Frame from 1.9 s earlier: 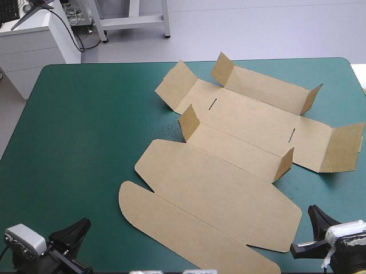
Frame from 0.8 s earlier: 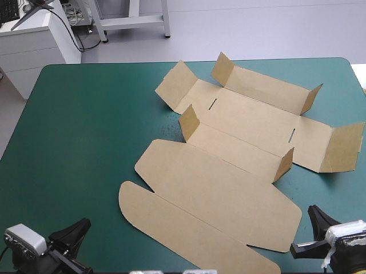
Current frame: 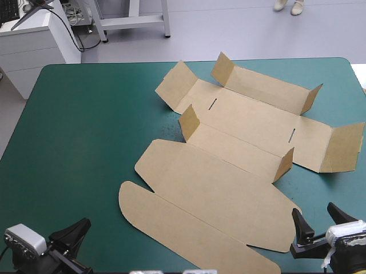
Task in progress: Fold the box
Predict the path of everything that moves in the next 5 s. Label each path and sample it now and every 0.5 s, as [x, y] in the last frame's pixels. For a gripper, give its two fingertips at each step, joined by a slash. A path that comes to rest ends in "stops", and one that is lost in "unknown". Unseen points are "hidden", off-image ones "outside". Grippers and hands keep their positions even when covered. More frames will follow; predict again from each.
brown cardboard box: [236, 164] [236, 164] [236, 164] [236, 164] [234, 162] [204, 170] [185, 178] [179, 178] stops
left gripper: [85, 219]/[89, 221] [85, 219]/[89, 221] [85, 219]/[89, 221] [85, 219]/[89, 221] [85, 219]/[89, 221] [85, 219]/[89, 221] [85, 219]/[89, 221] [85, 219]/[89, 221] [86, 219]/[89, 221] [81, 217]/[93, 224] [76, 215]/[98, 226]
right gripper: [295, 210]/[331, 204] [297, 192]/[334, 195] [288, 167]/[297, 149] [273, 166]/[289, 153] [281, 161]/[286, 156] [242, 131]/[245, 128] [209, 125]/[210, 121] [189, 128]/[190, 124] [185, 132]/[187, 117] [189, 119]/[196, 103] [195, 102]/[207, 88]

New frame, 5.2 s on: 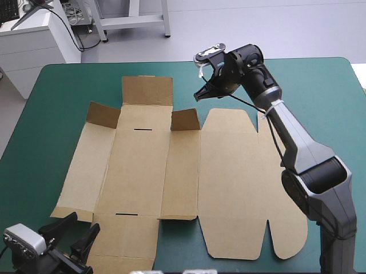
left gripper: [75, 214]/[98, 225] [65, 187]/[90, 196] [61, 154]/[82, 165] [72, 142]/[77, 157] [81, 152]/[81, 166] [90, 170]/[86, 179] [98, 185]/[91, 190] [93, 184]/[89, 187] [97, 166]/[94, 167] [113, 135]/[111, 133] [133, 108]/[132, 105]
right gripper: [203, 96]/[218, 84] [230, 112]/[249, 100] [255, 145]/[276, 132] [268, 177]/[294, 166] [275, 193]/[295, 184] [279, 204]/[290, 198] [283, 213]/[287, 210] [283, 216]/[287, 212] stops

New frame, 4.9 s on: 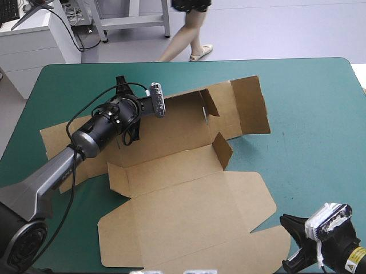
brown cardboard box: [174, 178] [187, 185] [193, 188] [194, 189] [195, 191] [194, 190] [194, 190] [194, 190] [192, 190] stops
left gripper: [130, 107]/[129, 104] [153, 114]/[153, 110] [162, 119]/[162, 115] [163, 122]/[163, 118] [165, 125]/[165, 121] stops
right gripper: [281, 218]/[285, 215] [281, 218]/[285, 215] [281, 218]/[285, 214] [279, 218]/[298, 206] [287, 196]/[316, 190] [282, 140]/[295, 125] [279, 90]/[284, 77] [270, 106]/[274, 100] [264, 126]/[266, 121] [258, 147]/[258, 142] [251, 164]/[253, 159]

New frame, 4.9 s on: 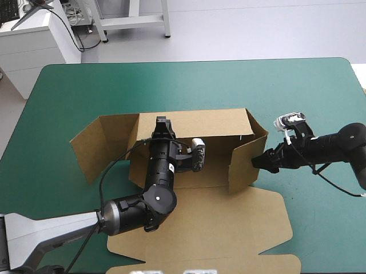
brown cardboard box: [190, 191] [189, 190] [189, 190] [186, 189] [191, 190] [202, 181] [202, 178] [200, 176] [198, 176] [197, 176] [196, 173]
left gripper: [164, 125]/[164, 121] [164, 125]/[164, 121] [163, 125]/[163, 121] [161, 126]/[161, 120] [165, 137]/[165, 116] [168, 137]/[168, 114] [164, 146]/[160, 120] [150, 149]/[144, 124] [72, 106]/[71, 103] [37, 122]/[34, 117] [48, 139]/[45, 135]
right gripper: [253, 164]/[252, 160] [242, 161]/[257, 153] [234, 156]/[260, 146] [241, 151]/[252, 146] [241, 149]/[249, 145] [248, 134]/[254, 131] [247, 128]/[252, 126] [244, 124]/[249, 122] [244, 124]/[249, 122] [244, 124]/[249, 122] [240, 118]/[245, 117]

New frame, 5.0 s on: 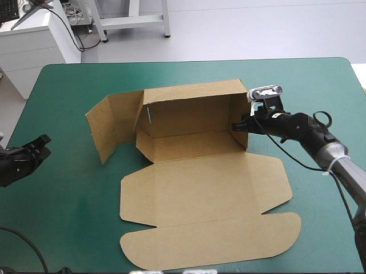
brown cardboard box: [196, 172] [201, 178] [207, 184] [207, 183] [207, 182] [206, 182] [206, 182] [206, 182] [207, 180] [210, 167] [200, 155]
left gripper: [49, 140]/[45, 136] [50, 137]/[47, 133] [52, 134]/[49, 130] [52, 135]/[49, 130] [53, 135]/[49, 130] [53, 135]/[49, 130] [53, 134]/[49, 129] [55, 134]/[52, 129] [56, 134]/[53, 130] [60, 139]/[57, 134] [66, 145]/[64, 141]
right gripper: [240, 118]/[245, 116] [246, 123]/[250, 123] [251, 129]/[256, 129] [250, 127]/[255, 127] [241, 121]/[264, 121] [248, 113]/[276, 110] [247, 119]/[276, 116] [238, 128]/[267, 128] [250, 133]/[256, 132] [257, 116]/[261, 115] [260, 103]/[264, 102]

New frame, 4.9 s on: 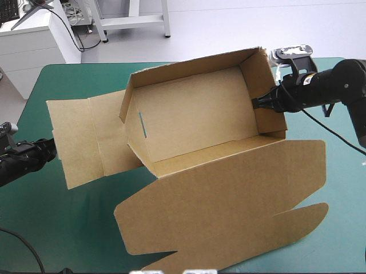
brown cardboard box: [201, 155] [192, 155] [207, 156] [210, 156] [212, 156] [210, 158] [208, 161] [205, 164] [202, 168] [200, 172] [201, 178]
left gripper: [65, 143]/[62, 139] [84, 156]/[83, 152] [125, 152]/[124, 148] [131, 138]/[130, 133] [137, 125]/[136, 119] [144, 127]/[143, 122] [150, 130]/[149, 125] [152, 132]/[149, 127] [147, 132]/[139, 128] [145, 133]/[132, 130] [150, 139]/[138, 136]
right gripper: [260, 103]/[265, 102] [255, 103]/[260, 102] [252, 104]/[257, 103] [252, 104]/[257, 102] [252, 103]/[257, 102] [246, 103]/[250, 102] [239, 103]/[244, 102] [236, 106]/[241, 105] [239, 112]/[244, 112] [242, 119]/[247, 119] [241, 128]/[247, 128]

